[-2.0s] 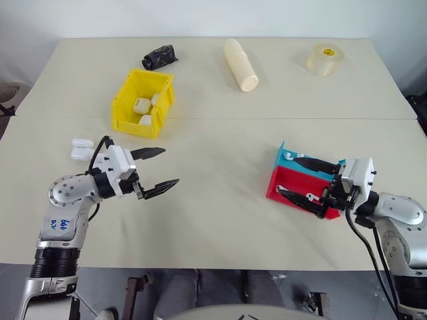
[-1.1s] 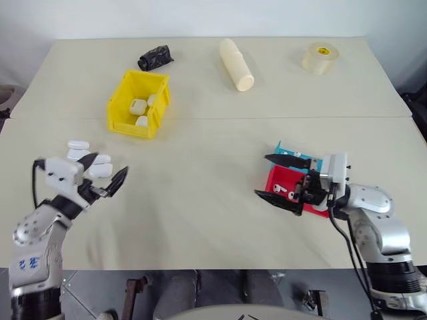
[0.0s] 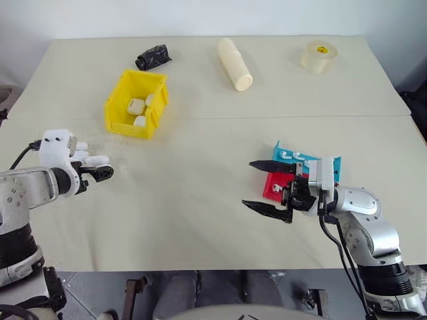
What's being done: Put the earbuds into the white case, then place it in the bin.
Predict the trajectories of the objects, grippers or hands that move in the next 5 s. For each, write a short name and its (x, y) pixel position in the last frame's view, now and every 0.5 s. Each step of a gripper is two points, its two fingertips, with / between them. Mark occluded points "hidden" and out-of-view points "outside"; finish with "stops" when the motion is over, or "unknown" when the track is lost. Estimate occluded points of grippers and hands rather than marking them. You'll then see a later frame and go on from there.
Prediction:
white earbud case: (103, 165) (103, 165) (103, 165) (144, 164) (197, 163) (250, 164) (243, 190) stops
left gripper: (85, 164)/(113, 171) (89, 168)/(120, 171) (89, 169)/(115, 171) (134, 164)/(156, 174) (190, 157)/(209, 177) (244, 151)/(260, 182) (247, 173)/(252, 212) (246, 171)/(251, 210) (246, 171)/(252, 210) stops
right gripper: (249, 163)/(242, 201) (243, 167)/(235, 204) (244, 167)/(235, 204) (271, 170)/(258, 206) (305, 175)/(287, 209) (340, 185)/(320, 217) (331, 191)/(317, 224) (309, 181)/(301, 211) (310, 184)/(305, 208) (311, 187)/(308, 204) (312, 191)/(311, 201)

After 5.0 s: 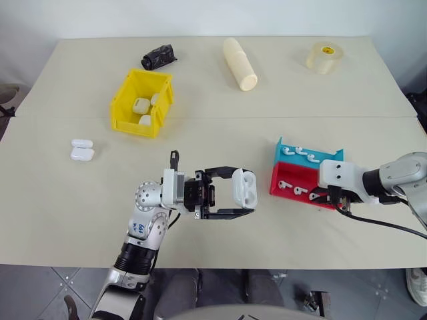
white earbud case: (245, 189) (241, 187) (237, 185) (234, 177) (234, 169) (235, 171) (236, 173) (238, 174) (240, 174) stops
white earbud: (316, 197) (299, 180) (278, 160) (262, 149) (243, 149) (243, 154) (242, 158) (244, 161) (245, 161) (252, 164) (247, 166)
left gripper: (249, 171)/(255, 210) (245, 170)/(251, 209) (240, 169)/(247, 207) (236, 163)/(244, 200) (234, 157)/(244, 192) (234, 159)/(244, 194) (235, 162)/(244, 196) (238, 162)/(246, 197) (240, 163)/(247, 198) stops
right gripper: (312, 191)/(311, 201) (296, 174)/(294, 185) (276, 154)/(272, 165) (259, 142)/(254, 153) (241, 141)/(236, 153) (241, 146)/(236, 158) (240, 151)/(236, 163) (241, 153)/(237, 166) (243, 154)/(238, 167) (250, 156)/(246, 169) (247, 156)/(242, 172)

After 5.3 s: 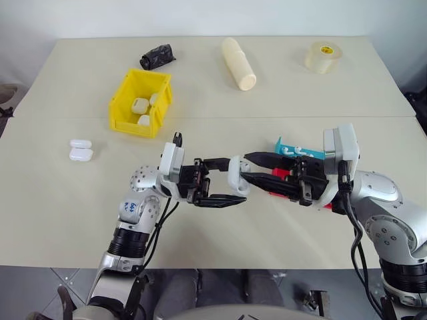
white earbud case: (240, 176) (234, 174) (228, 171) (225, 169) (228, 168) (229, 167) (229, 167) (231, 168) (237, 162) (241, 156) (241, 154)
white earbud: (244, 167) (238, 166) (231, 163) (228, 162) (230, 160) (231, 159) (231, 160) (234, 161) (240, 154) (244, 147) (244, 146)
white earbud: (312, 159) (312, 159) (312, 159) (312, 159) (312, 159) (312, 159) (312, 158) (312, 149) (286, 140) (256, 145) (247, 155)
left gripper: (240, 163)/(247, 199) (235, 161)/(243, 195) (228, 159)/(238, 191) (225, 157)/(237, 189) (227, 156)/(239, 187) (228, 155)/(241, 186) (228, 156)/(241, 187) (230, 157)/(243, 189) (236, 150)/(248, 182) (240, 146)/(252, 176) (240, 145)/(251, 175)
right gripper: (244, 156)/(240, 174) (275, 146)/(264, 173) (313, 139)/(296, 165) (329, 132)/(310, 157) (320, 138)/(309, 162) (313, 145)/(308, 163) (310, 150)/(308, 160) (310, 144)/(307, 153) (283, 135)/(279, 145) (254, 141)/(250, 151) (247, 149)/(242, 160)

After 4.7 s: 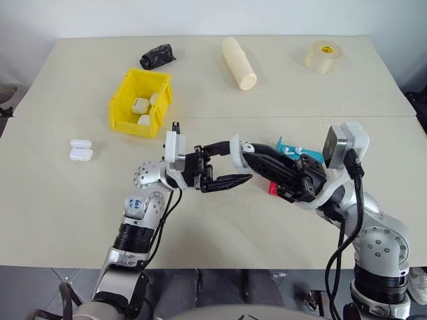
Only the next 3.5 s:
white earbud case: (242, 155) (240, 154) (238, 165) (237, 180) (230, 173) (170, 152) (112, 125) (131, 101)
white earbud: (248, 149) (247, 159) hidden hidden hidden hidden hidden hidden
left gripper: (241, 145)/(253, 175) (239, 145)/(250, 175) (237, 155)/(243, 183) (237, 167)/(240, 194) (229, 161)/(235, 188) (165, 146)/(180, 160) (104, 126)/(127, 126) (120, 101)/(143, 103)
right gripper: (248, 144)/(242, 154) (246, 152)/(242, 164) (238, 158)/(235, 171) (229, 168)/(228, 174) (250, 173)/(249, 177) (271, 155)/(260, 177) (279, 145)/(259, 179) (276, 145)/(256, 178)

